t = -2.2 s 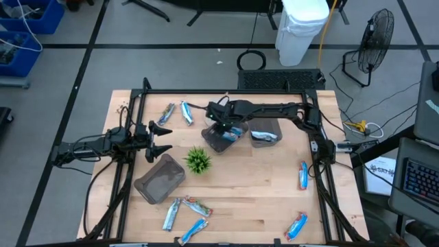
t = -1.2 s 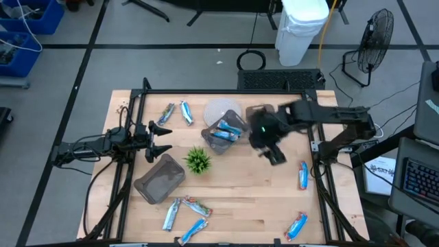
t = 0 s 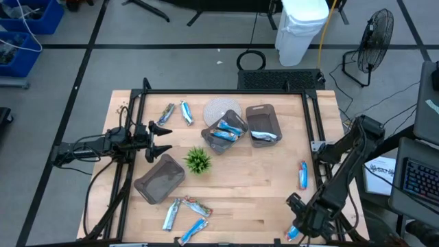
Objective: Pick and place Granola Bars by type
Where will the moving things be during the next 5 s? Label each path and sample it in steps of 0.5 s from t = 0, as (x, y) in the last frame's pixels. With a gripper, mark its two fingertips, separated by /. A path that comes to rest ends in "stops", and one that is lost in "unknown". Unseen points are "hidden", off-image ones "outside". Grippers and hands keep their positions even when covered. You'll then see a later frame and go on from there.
blue granola bar: (296, 226) (296, 226) hidden hidden hidden (265, 208) (246, 178) (225, 142) (219, 120) (215, 118) (211, 117)
robot's left gripper: (172, 132)/(172, 146) (172, 132)/(172, 146) (172, 132)/(172, 146) (172, 132)/(172, 146) (172, 132)/(172, 146) (172, 132)/(172, 146) (172, 132)/(172, 146) (172, 130)/(171, 145) (167, 124)/(165, 140) (173, 117)/(169, 136) (194, 110)/(192, 131)
robot's right gripper: (310, 229)/(299, 219) (306, 231)/(296, 221) (307, 234)/(296, 225) (303, 232)/(298, 227) (295, 227)/(295, 226) (278, 210)/(278, 210) (247, 179)/(247, 179) (225, 141)/(225, 140) (220, 119)/(220, 119) (216, 119)/(216, 119) (209, 118)/(209, 118)

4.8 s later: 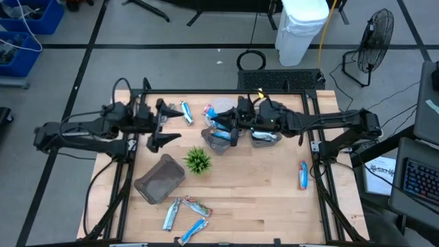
blue granola bar: (211, 116) (210, 118) (209, 120) (209, 121) (209, 120) (205, 119) (193, 117) (185, 127) (176, 136) (171, 142) hidden
robot's left gripper: (186, 114)/(183, 134) (204, 111)/(203, 131) (214, 109)/(213, 129) (214, 111)/(214, 122) (214, 114)/(214, 117) (214, 116)/(214, 117) (197, 109)/(198, 110) (179, 106)/(180, 106) (183, 128)/(183, 129) (174, 147)/(174, 148) (172, 158)/(172, 159)
robot's right gripper: (212, 116)/(212, 116) (208, 119)/(208, 119) (208, 122)/(208, 122) (208, 123)/(208, 123) (208, 124)/(208, 123) (213, 126)/(214, 114) (233, 126)/(234, 110) (241, 124)/(241, 108) (242, 130)/(241, 114) stops

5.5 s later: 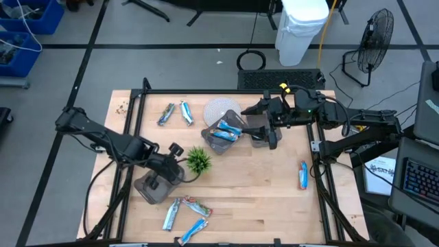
robot's left gripper: (176, 171)/(176, 172) (176, 177)/(176, 178) (177, 176)/(176, 176) (180, 169)/(177, 173) (183, 164)/(179, 175) (180, 160)/(174, 175) (182, 154)/(179, 171) (186, 146)/(185, 164) stops
robot's right gripper: (242, 129)/(241, 114) (242, 129)/(241, 114) (242, 129)/(241, 113) (242, 129)/(241, 113) (242, 131)/(242, 116) (245, 140)/(242, 125) (251, 146)/(245, 131) (266, 166)/(256, 152) (288, 175)/(276, 164) (300, 172)/(288, 164) (307, 178)/(294, 172)

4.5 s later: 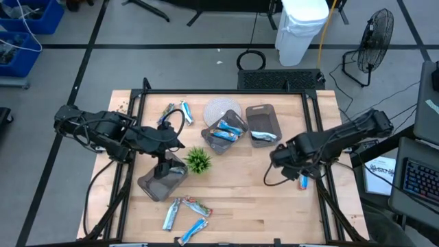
blue granola bar: (303, 175) (303, 175) hidden hidden hidden hidden hidden (289, 170) (266, 143) (243, 117) (222, 107)
robot's left gripper: (185, 147)/(185, 164) (186, 146)/(185, 163) (186, 145)/(185, 162) (186, 144)/(186, 161) (186, 144)/(186, 161) (186, 144)/(186, 161) (186, 143)/(186, 161) (186, 140)/(188, 157) (185, 129)/(189, 146) (177, 99)/(181, 118) (182, 90)/(186, 109)
robot's right gripper: (300, 172)/(288, 164) (307, 178)/(294, 172) (309, 185)/(296, 179) (310, 185)/(297, 179) (309, 182)/(298, 178) (304, 181)/(302, 180) (300, 173)/(299, 173) (277, 168)/(277, 167) (260, 144)/(260, 143) (236, 116)/(236, 116) (232, 92)/(232, 92)

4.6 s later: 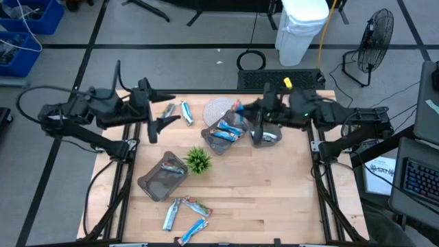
blue granola bar: (238, 112) (218, 105) (205, 101) (201, 100) (196, 99) (195, 99) (191, 98) (175, 106) (167, 126) (168, 150) (171, 167)
robot's left gripper: (177, 96)/(181, 114) (184, 90)/(188, 110) (194, 95)/(197, 115) (201, 94)/(203, 113) (201, 97)/(203, 106) (202, 101)/(202, 103) (198, 100)/(198, 101) (179, 108)/(179, 109) (168, 127)/(167, 128) (170, 150)/(170, 151) (170, 166)/(169, 167)
robot's right gripper: (234, 109)/(234, 109) (226, 94)/(226, 94) (197, 94)/(197, 94) (193, 96)/(193, 96) (193, 96)/(193, 96) (192, 98)/(192, 98) (200, 96)/(202, 85) (225, 101)/(228, 83) (231, 106)/(233, 89) stops

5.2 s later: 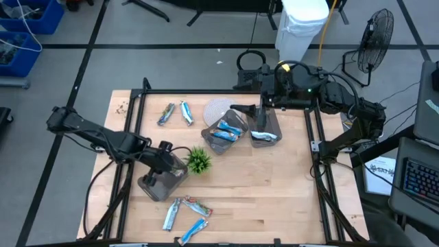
blue granola bar: (171, 171) (172, 176) (171, 176) (170, 178) (168, 179) (168, 179) (167, 180) (167, 180) (167, 180) hidden hidden
robot's left gripper: (170, 170)/(170, 170) (171, 177)/(171, 178) (173, 178)/(172, 180) (173, 175)/(171, 182) (174, 173)/(171, 185) (175, 165)/(173, 180) (181, 160)/(178, 175) (181, 163)/(176, 177) (189, 181)/(183, 196) (201, 188)/(195, 202) (205, 193)/(199, 206)

